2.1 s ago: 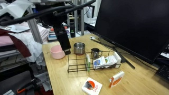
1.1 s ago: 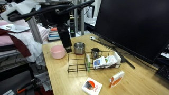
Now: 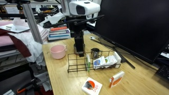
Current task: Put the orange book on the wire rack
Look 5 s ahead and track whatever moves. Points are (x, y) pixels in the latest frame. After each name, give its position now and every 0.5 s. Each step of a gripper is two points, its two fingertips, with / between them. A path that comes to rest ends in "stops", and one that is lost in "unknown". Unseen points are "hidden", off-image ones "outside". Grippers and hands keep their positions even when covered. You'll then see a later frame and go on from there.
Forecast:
gripper: (82, 56)/(81, 46) (86, 56)/(89, 46) (97, 60)/(104, 52) (101, 61)/(108, 53) (101, 61)/(109, 54) (104, 59)/(115, 55) (112, 63)/(126, 62) (113, 64)/(127, 64) (114, 67)/(130, 68) (114, 70)/(130, 76) (112, 72)/(127, 80)

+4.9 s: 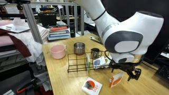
orange and white book: (117, 79) (117, 79) (120, 82) (124, 81) (119, 74) (105, 67) (92, 60) (88, 58) (84, 55) (82, 54) (82, 54)
gripper: (113, 72)/(127, 79) (115, 75)/(125, 81) (120, 78)/(123, 80) (127, 78)/(129, 80) (117, 69)/(119, 70) (103, 63)/(105, 63) (88, 56)/(90, 55) (80, 52)/(82, 52) (80, 52)/(82, 51) (76, 51)/(78, 50) (76, 49)/(78, 48)

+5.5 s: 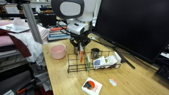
orange and white book: (81, 53) (80, 51) (79, 54) (82, 54) (82, 55) (82, 58) (83, 60) (84, 61) (85, 62) (85, 62) (86, 61)
gripper: (78, 50)/(80, 50) (78, 48)/(80, 48) (77, 51)/(79, 51) (79, 51)/(81, 51) (80, 52)/(82, 52) (80, 55)/(81, 55) (81, 56)/(82, 56) (82, 58)/(83, 58) (83, 59)/(84, 59) (83, 59)/(85, 59) (84, 58)/(85, 58)

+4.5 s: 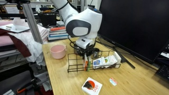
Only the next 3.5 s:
green and white book: (89, 63) (88, 62) (88, 62) (89, 62) (92, 62) stops
gripper: (83, 59)/(85, 59) (84, 58)/(85, 58) (84, 58)/(85, 58) (83, 59)/(86, 58) (80, 61)/(88, 60) (84, 59)/(95, 57) (81, 51)/(93, 48) (78, 47)/(90, 44)

